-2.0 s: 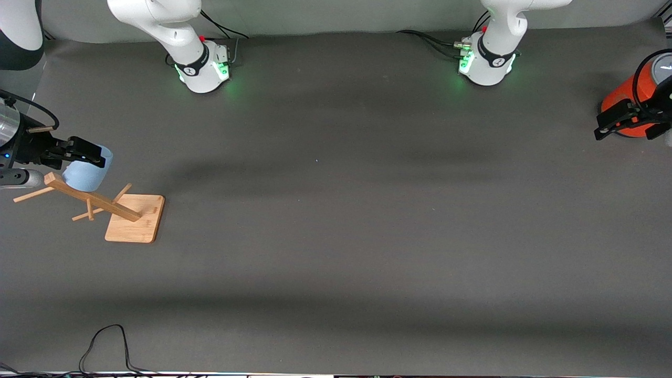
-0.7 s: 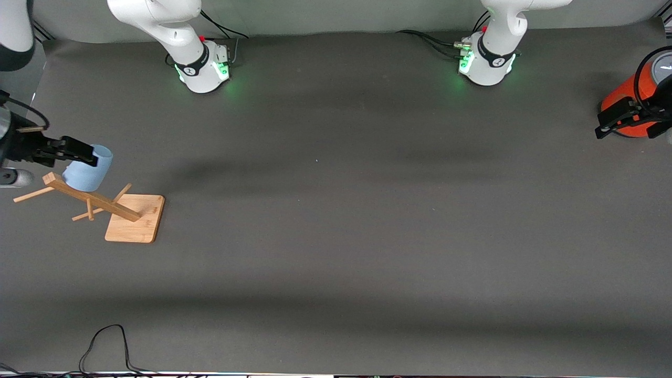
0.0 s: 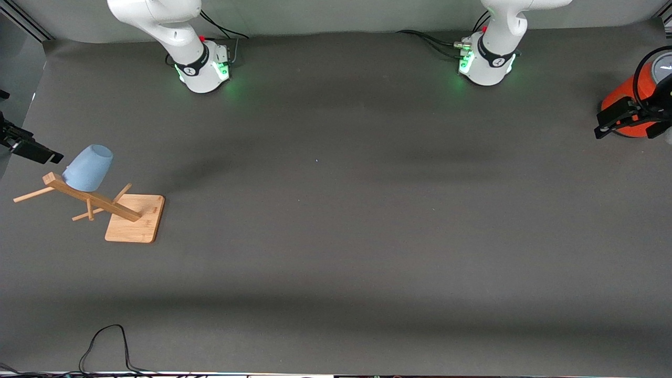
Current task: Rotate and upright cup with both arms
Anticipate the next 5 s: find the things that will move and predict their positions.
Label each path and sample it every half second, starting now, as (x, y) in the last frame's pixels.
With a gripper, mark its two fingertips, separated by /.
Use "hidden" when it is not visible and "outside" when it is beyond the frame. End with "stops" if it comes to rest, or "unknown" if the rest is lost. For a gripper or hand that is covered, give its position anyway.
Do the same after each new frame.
light blue cup: (88, 168) (88, 168) (88, 168) (89, 168) (90, 169) (88, 161) (106, 142) (153, 125) (235, 126) (290, 138) (332, 153)
robot's right gripper: (31, 138)/(59, 159) (31, 139)/(50, 165) (59, 153)/(77, 177) (79, 160)/(95, 183) (85, 164)/(98, 183) (83, 158)/(96, 177) (100, 138)/(113, 157) (148, 121)/(162, 141) (228, 117)/(242, 138) (302, 132)/(308, 156) (349, 148)/(349, 170)

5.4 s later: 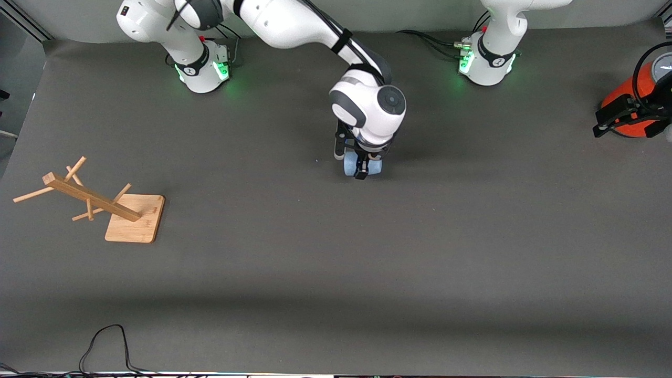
light blue cup: (362, 164) (364, 167) (364, 170) (364, 172) stops
robot's left gripper: (597, 133)/(645, 133) (597, 133)/(645, 133) (597, 133)/(645, 133) (596, 133)/(644, 133) (584, 133)/(631, 130) (510, 138)/(553, 133) (440, 137)/(481, 131) (388, 144)/(422, 135) (356, 152)/(384, 142) (341, 164)/(365, 154) (349, 174)/(369, 165)
robot's right gripper: (358, 155)/(356, 175) (360, 159)/(358, 179) (361, 159)/(359, 183) (358, 134)/(357, 162) (260, 120)/(271, 154) (124, 127)/(152, 153) (65, 148)/(103, 158) (55, 162)/(95, 164) (53, 169)/(94, 167) stops

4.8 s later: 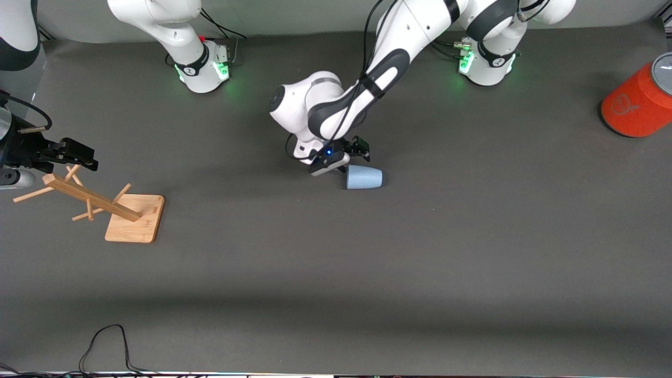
light blue cup: (363, 177) (365, 177) (361, 179) (357, 181) (354, 176) (351, 169) (348, 161) stops
robot's left gripper: (345, 170)/(368, 160) (352, 173)/(363, 168) (355, 172)/(358, 171) (359, 172)/(360, 171) (359, 175)/(361, 175) (346, 164)/(347, 163) (356, 156)/(357, 155) (351, 158)/(368, 148) (376, 168)/(404, 155) (483, 173)/(521, 167) (552, 164)/(595, 161)

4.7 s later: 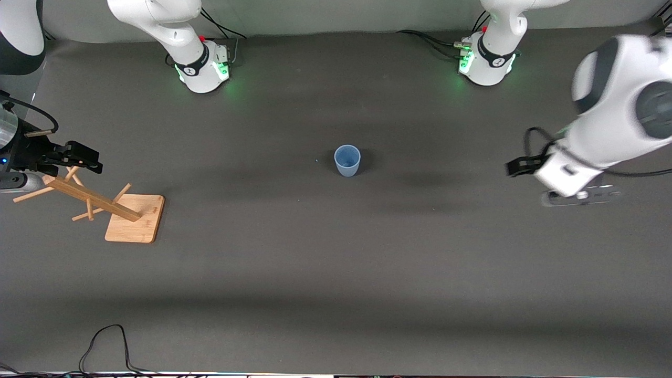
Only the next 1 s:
robot's left gripper: (513, 173)/(553, 169) (569, 160)/(613, 158) (573, 157)/(618, 156)

